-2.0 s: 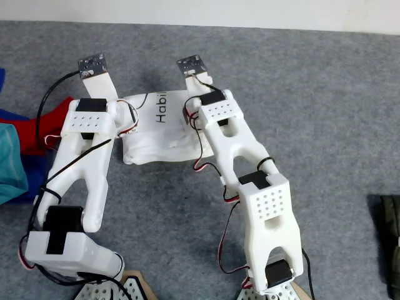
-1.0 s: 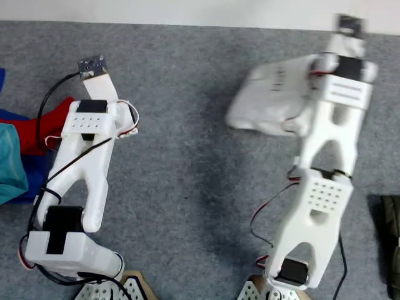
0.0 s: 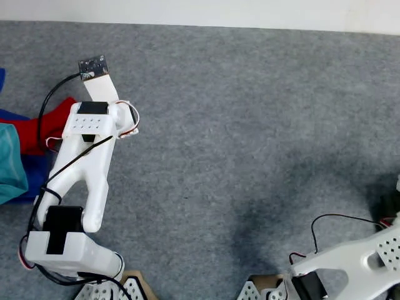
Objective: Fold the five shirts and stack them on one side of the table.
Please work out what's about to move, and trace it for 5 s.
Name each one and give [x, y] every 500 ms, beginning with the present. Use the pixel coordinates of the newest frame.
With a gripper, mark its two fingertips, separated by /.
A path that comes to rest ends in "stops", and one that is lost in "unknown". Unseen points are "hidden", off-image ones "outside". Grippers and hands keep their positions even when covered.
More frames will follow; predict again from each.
teal shirt: [9, 164] [9, 164] [9, 164] [9, 164] [9, 164] [9, 164] [9, 164] [9, 164] [10, 162] [21, 155] [64, 150]
left gripper: [120, 138]/[115, 139] [120, 138]/[115, 139] [120, 138]/[115, 139] [120, 138]/[115, 139] [100, 137]/[93, 140] [22, 134]/[6, 141] outside outside outside [30, 127]/[19, 132] [101, 98]/[61, 115]
right gripper: outside outside outside outside outside [318, 127]/[341, 127] [206, 127]/[222, 123] [190, 139]/[204, 133] [179, 151]/[192, 143] [189, 157]/[205, 150] [216, 144]/[238, 142]

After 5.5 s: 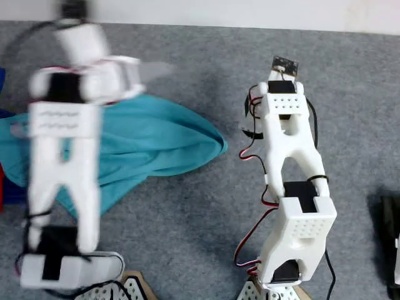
left gripper: [172, 69]/[103, 98] [114, 123]/[60, 140] [95, 155]/[48, 167] [88, 155]/[46, 170] [72, 167]/[52, 172] [61, 169]/[52, 171] [78, 169]/[50, 171] [78, 172]/[43, 172] [54, 171]/[42, 172] [50, 169]/[44, 171] [53, 168]/[46, 170]
right gripper: [244, 131]/[270, 134] [219, 149]/[244, 143] [218, 153]/[244, 149] [218, 153]/[244, 149] [218, 153]/[244, 149] [218, 153]/[243, 149] [218, 153]/[239, 149] [217, 153]/[238, 149] [217, 153]/[238, 149] [215, 153]/[232, 149] [213, 152]/[224, 149]

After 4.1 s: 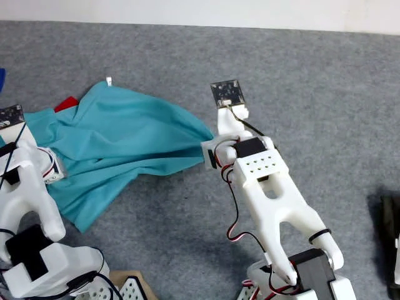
teal shirt: [107, 146] [107, 146] [107, 147] [106, 147] [106, 146] [105, 145] [116, 148] [126, 151] [135, 154] [136, 158] [137, 162]
left gripper: [49, 170]/[42, 172] [51, 169]/[45, 171] [53, 168]/[47, 170] [55, 167]/[49, 169] [49, 154]/[43, 156] [44, 141]/[38, 143] [41, 132]/[36, 135] [38, 123]/[33, 126] [39, 118]/[32, 122] [52, 129]/[36, 137] [66, 140]/[40, 152]
right gripper: [217, 153]/[238, 149] [215, 152]/[230, 149] [212, 152]/[223, 149] [210, 151]/[215, 149] [211, 143]/[216, 142] [211, 136]/[216, 134] [220, 130]/[225, 128] [228, 125]/[234, 123] [234, 121]/[240, 119] [231, 123]/[237, 121] [228, 125]/[233, 123]

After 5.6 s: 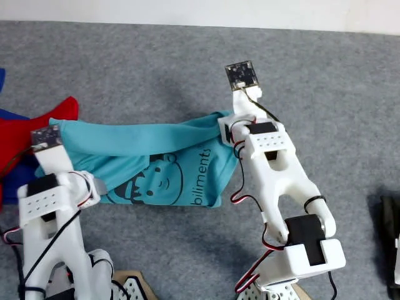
left gripper: [106, 189]/[72, 191] [91, 184]/[83, 186] [84, 178]/[77, 181] [78, 173]/[72, 176] [71, 167]/[66, 171] [65, 165]/[60, 168] [59, 163]/[54, 166] [61, 163]/[56, 167] stops
right gripper: [227, 125]/[233, 123] [227, 125]/[233, 123] [228, 124]/[233, 122] [229, 123]/[234, 121] [229, 122]/[234, 121] [227, 133]/[236, 130] [224, 144]/[238, 140] [221, 139]/[241, 134] [216, 161]/[233, 154] [217, 157]/[229, 152] [218, 152]/[225, 150]

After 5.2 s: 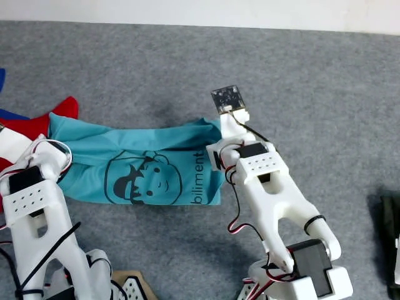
teal shirt: [136, 163] [130, 161] [125, 159] [120, 156] [120, 158] [120, 159] [129, 160] [139, 159] [144, 150] [147, 145] [148, 119]
left gripper: [62, 164]/[57, 167] [43, 144]/[38, 148] [23, 124]/[19, 129] [3, 104]/[0, 109] [3, 93]/[0, 98] [4, 81]/[0, 86] [28, 73]/[22, 76] [68, 80]/[62, 84] [81, 66]/[76, 70] [93, 62]/[88, 66] [85, 34]/[79, 38]
right gripper: [219, 151]/[224, 149] [237, 148]/[245, 145] [256, 145]/[267, 142] [274, 142]/[288, 139] [264, 130]/[276, 128] [254, 119]/[264, 116] [239, 107]/[246, 105] [244, 114]/[251, 112] [239, 84]/[245, 82] [236, 78]/[242, 77] [239, 41]/[245, 40]

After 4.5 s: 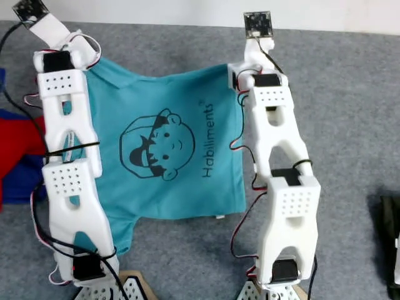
teal shirt: [147, 145] [148, 119] [151, 111] [153, 103] [151, 111] [148, 123] [146, 131] [145, 136] [144, 140] [143, 142] [143, 145]
left gripper: [93, 62]/[88, 66] [85, 34]/[79, 38] [88, 23]/[82, 26] [90, 11]/[85, 13] [100, 41]/[95, 44] [100, 80]/[95, 83] [91, 107]/[86, 109] [79, 132]/[74, 133] [73, 150]/[68, 151] [72, 169]/[67, 169] [73, 189]/[68, 190]
right gripper: [236, 78]/[242, 77] [239, 41]/[245, 40] [237, 34]/[243, 33] [235, 27]/[240, 25] [225, 50]/[230, 49] [219, 72]/[225, 71] [221, 80]/[226, 79] [221, 88]/[227, 87] [222, 105]/[227, 104] [223, 132]/[229, 130] [232, 143]/[237, 141]

